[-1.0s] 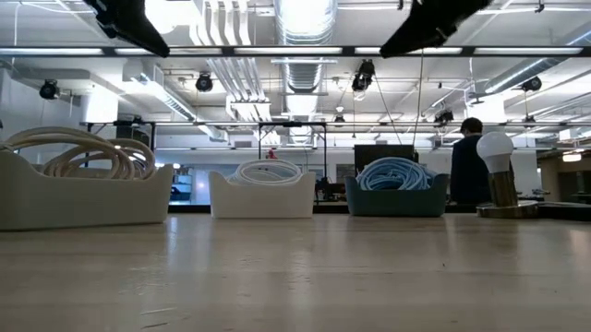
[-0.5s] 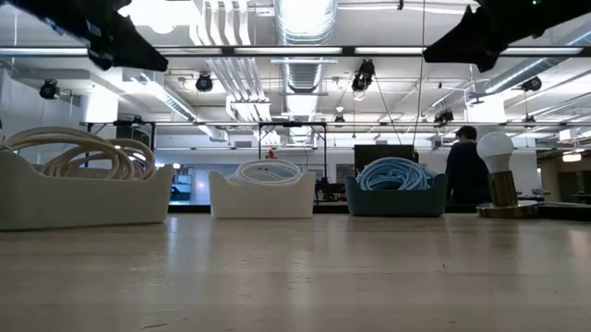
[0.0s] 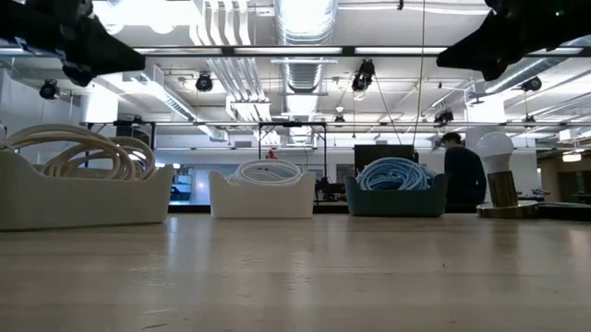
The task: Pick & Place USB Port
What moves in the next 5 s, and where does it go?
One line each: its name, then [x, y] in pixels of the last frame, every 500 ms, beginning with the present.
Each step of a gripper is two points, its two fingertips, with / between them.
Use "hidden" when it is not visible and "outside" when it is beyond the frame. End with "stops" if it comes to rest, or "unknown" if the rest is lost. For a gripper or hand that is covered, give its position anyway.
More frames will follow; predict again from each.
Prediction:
robot's left gripper: [147, 73]/[148, 69] [139, 78]/[139, 74] [146, 76]/[145, 72] [154, 89]/[152, 85] [151, 90]/[148, 86] stops
robot's right gripper: [436, 61]/[436, 65] [444, 61]/[442, 65] [459, 65]/[457, 69] [464, 80]/[461, 84] [466, 90]/[462, 95] [477, 88]/[470, 92] [471, 72]/[465, 76] [466, 87]/[461, 90] stops

